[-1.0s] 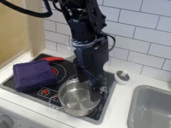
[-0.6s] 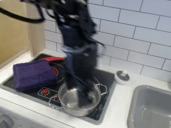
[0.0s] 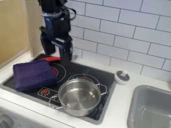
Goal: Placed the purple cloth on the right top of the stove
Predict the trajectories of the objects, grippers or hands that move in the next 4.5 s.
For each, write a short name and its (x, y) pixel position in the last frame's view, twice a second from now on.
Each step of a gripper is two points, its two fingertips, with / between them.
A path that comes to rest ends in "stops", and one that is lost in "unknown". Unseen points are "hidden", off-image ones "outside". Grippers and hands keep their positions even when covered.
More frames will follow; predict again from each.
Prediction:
purple cloth: (34, 75) (34, 75) (34, 75) (34, 75) (34, 75) (35, 75) (40, 74) (65, 73) (77, 75) (82, 75)
black robot gripper: (50, 55)/(66, 65) (37, 49)/(52, 56) (27, 54)/(43, 61) (23, 61)/(40, 68) (24, 70)/(40, 77) (25, 73)/(41, 80) (30, 72)/(46, 80) (56, 72)/(71, 81) (69, 72)/(84, 82) (74, 72)/(87, 81)

